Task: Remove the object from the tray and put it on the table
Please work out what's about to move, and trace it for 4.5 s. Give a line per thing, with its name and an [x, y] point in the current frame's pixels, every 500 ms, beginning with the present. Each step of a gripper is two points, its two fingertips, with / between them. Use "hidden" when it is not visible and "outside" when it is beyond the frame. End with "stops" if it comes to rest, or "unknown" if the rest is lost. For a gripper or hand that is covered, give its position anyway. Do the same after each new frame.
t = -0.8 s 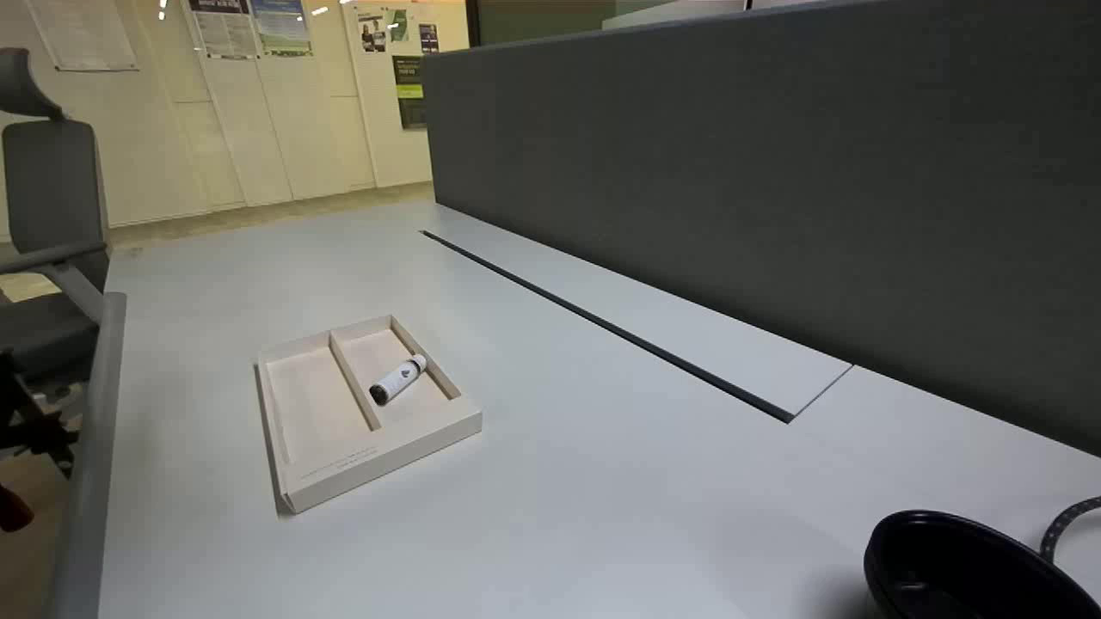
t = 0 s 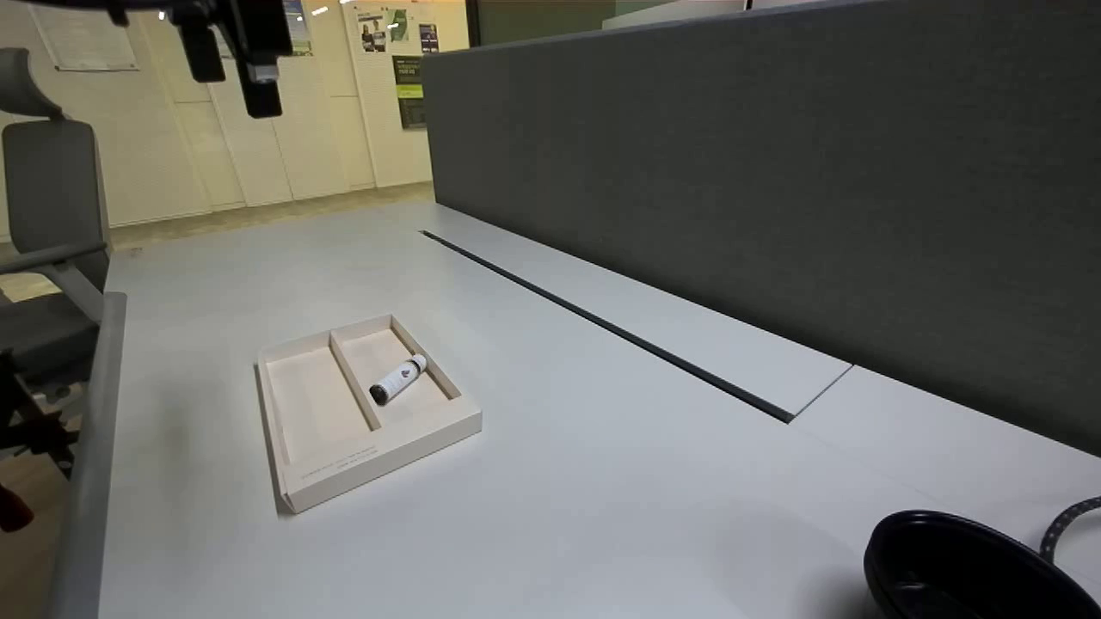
small white tube with dark cap: [399, 380] [399, 380] [402, 379] [406, 378] [435, 358] [418, 307] [455, 331] [507, 374] [528, 398] [536, 407]
light wooden divided tray: [363, 407] [363, 407] [365, 407] [368, 406] [393, 377] stops
black two-finger gripper: [210, 79]/[265, 115] [297, 145]/[357, 162] [349, 253]/[402, 272] [393, 372]/[435, 398] [430, 357]/[450, 369] [417, 301]/[431, 313] [457, 324]/[470, 337] [512, 367]/[524, 382] [530, 342]/[558, 373] [486, 303]/[525, 342]

